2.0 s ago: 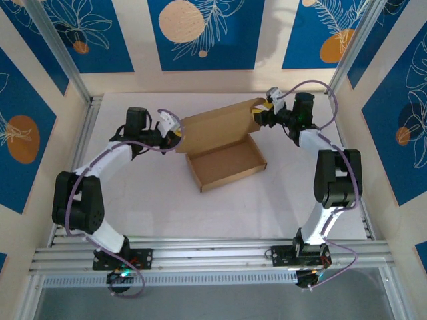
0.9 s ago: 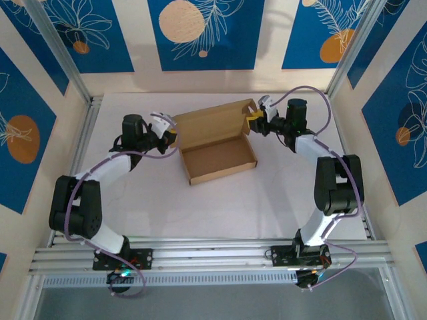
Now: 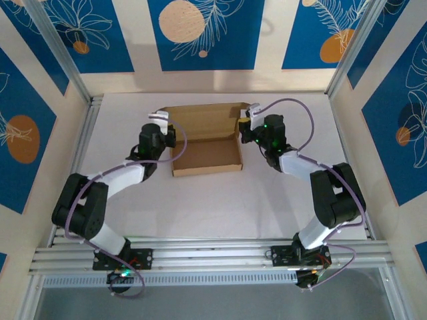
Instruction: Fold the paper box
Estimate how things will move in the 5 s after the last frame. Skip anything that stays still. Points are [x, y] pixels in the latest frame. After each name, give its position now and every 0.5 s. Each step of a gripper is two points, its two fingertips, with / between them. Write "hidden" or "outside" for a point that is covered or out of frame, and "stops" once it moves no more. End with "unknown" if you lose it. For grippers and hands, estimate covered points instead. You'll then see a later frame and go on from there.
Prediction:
brown cardboard box: [205, 139] [207, 143] [210, 147] [211, 150] [211, 148] [211, 147] [209, 145] [209, 145] [205, 139] [198, 136] [191, 134]
robot's left gripper: [171, 124]/[171, 124] [174, 134]/[174, 134] [176, 138]/[176, 138] [177, 143]/[188, 144] [179, 158]/[195, 160] [179, 167]/[198, 172] [185, 159]/[199, 167] [205, 137]/[211, 137] [207, 144]/[212, 144] [207, 151]/[211, 150] [199, 132]/[206, 131]
robot's right gripper: [239, 121]/[239, 121] [241, 125]/[241, 125] [242, 137]/[242, 136] [244, 141]/[244, 141] [244, 147]/[244, 147] [245, 144]/[245, 144] [243, 142]/[243, 142] [242, 143]/[242, 143] [238, 150]/[247, 151] [249, 152]/[259, 155] [249, 123]/[249, 123]

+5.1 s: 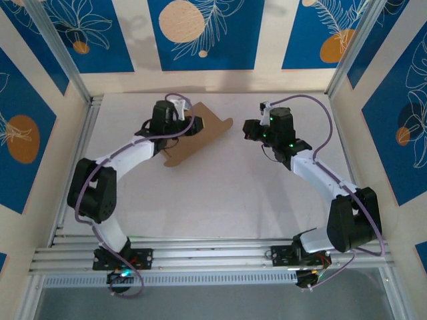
brown cardboard box: [189, 133] [191, 135] [205, 150] [212, 159] [210, 161] [210, 161] [211, 162] [211, 163] [211, 161] stops
robot's left gripper: [198, 123]/[203, 122] [197, 129]/[198, 129] [212, 143]/[214, 143] [204, 142]/[209, 143] [157, 140]/[157, 140] [156, 168]/[172, 163] [170, 173]/[183, 167] [172, 168]/[182, 163] [176, 165]/[182, 161] stops
robot's right gripper: [245, 124]/[245, 124] [236, 128]/[236, 128] [242, 134]/[243, 134] [246, 134]/[253, 135] [252, 130]/[252, 130] [238, 126]/[250, 130] [234, 147]/[242, 151] [238, 154]/[246, 159] [239, 154]/[244, 156] [245, 149]/[256, 157] [245, 141]/[254, 153]

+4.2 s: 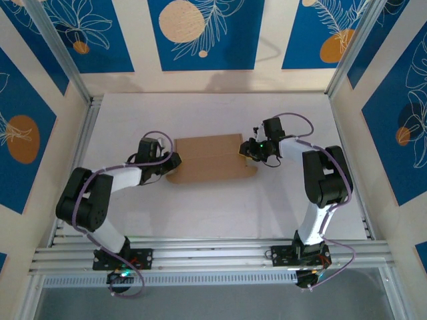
brown cardboard box: [210, 159] [210, 159] [210, 159] [209, 159] [210, 160] [211, 162] [214, 162] [215, 160] [221, 137] [222, 123] [218, 121]
robot's left gripper: [177, 165]/[181, 162] [178, 165]/[182, 163] [179, 165]/[182, 163] [176, 163]/[180, 160] [175, 164]/[179, 160] [178, 164]/[181, 161] [180, 165]/[183, 162] [180, 165]/[183, 162] [160, 155]/[168, 149] [153, 155]/[166, 164] [156, 138]/[164, 148]
robot's right gripper: [239, 153]/[243, 155] [250, 140]/[261, 151] [235, 145]/[246, 155] [239, 146]/[244, 154] [235, 141]/[241, 150] [238, 148]/[248, 159] [243, 155]/[257, 166] [234, 156]/[240, 163] [247, 138]/[250, 145] [248, 120]/[250, 127] [244, 121]/[245, 129]

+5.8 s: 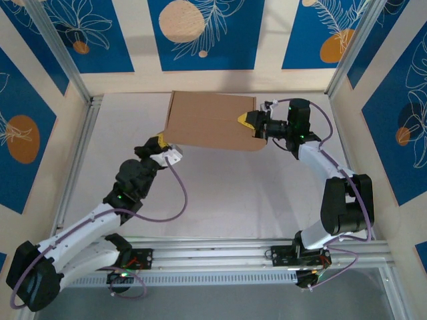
brown cardboard box: [211, 121] [207, 120] [212, 118] [227, 115] [226, 118] [213, 124] [211, 126] [211, 126] [210, 127] [211, 126] [212, 123]
robot's left gripper: [163, 135]/[163, 135] [158, 135]/[159, 135] [158, 136]/[165, 137] [146, 144]/[167, 149] [158, 119]/[171, 114] [169, 112]/[168, 106] [172, 117]/[171, 112] [172, 117]/[170, 111] [171, 122]/[175, 117] [174, 126]/[180, 120] [180, 123]/[179, 118]
robot's right gripper: [238, 121]/[239, 129] [232, 120]/[233, 129] [233, 121]/[234, 129] [259, 115]/[261, 123] [248, 118]/[250, 124] [239, 122]/[240, 128] [237, 123]/[239, 129] [236, 121]/[238, 128] [235, 123]/[238, 130] [238, 118]/[241, 125] [239, 117]/[241, 123]

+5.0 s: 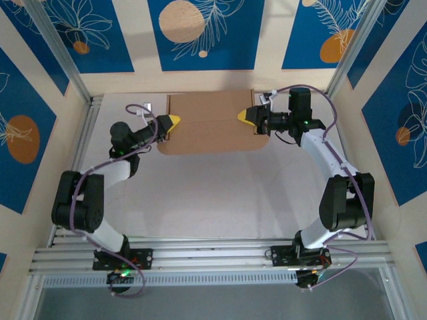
brown cardboard box: [212, 123] [214, 123] [214, 124] [209, 126] [197, 131] [189, 133] [188, 129] stops
robot's left gripper: [179, 123]/[179, 119] [181, 124]/[178, 118] [180, 125]/[178, 120] [176, 127]/[174, 122] [156, 132]/[158, 127] [156, 136]/[158, 131] [156, 135]/[157, 129] stops
robot's right gripper: [239, 117]/[241, 123] [243, 118]/[245, 124] [240, 119]/[242, 125] [253, 113]/[263, 123] [248, 148]/[262, 133] [241, 154]/[248, 138] [239, 145]/[243, 137] [239, 134]/[240, 133] [235, 134]/[237, 132] [234, 138]/[241, 133] [220, 154]/[230, 133]

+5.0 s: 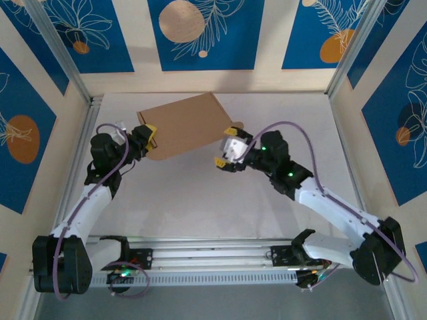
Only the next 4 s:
brown cardboard box: [187, 126] [189, 130] [191, 133] [200, 161] [202, 197] [198, 202] [202, 201] [204, 193] [207, 184]
robot's left gripper: [155, 136]/[155, 129] [156, 141]/[156, 133] [159, 141]/[159, 133] [156, 137]/[163, 126] [151, 141]/[166, 140] [187, 166]/[197, 168] [204, 177]/[215, 181] [187, 153]/[202, 156] [187, 161]/[197, 161]
robot's right gripper: [217, 156]/[226, 133] [202, 157]/[199, 138] [196, 147]/[194, 137] [208, 151]/[206, 139] [220, 175]/[218, 163] [226, 150]/[229, 145] [246, 146]/[252, 145] [242, 163]/[252, 170] [229, 167]/[238, 178]

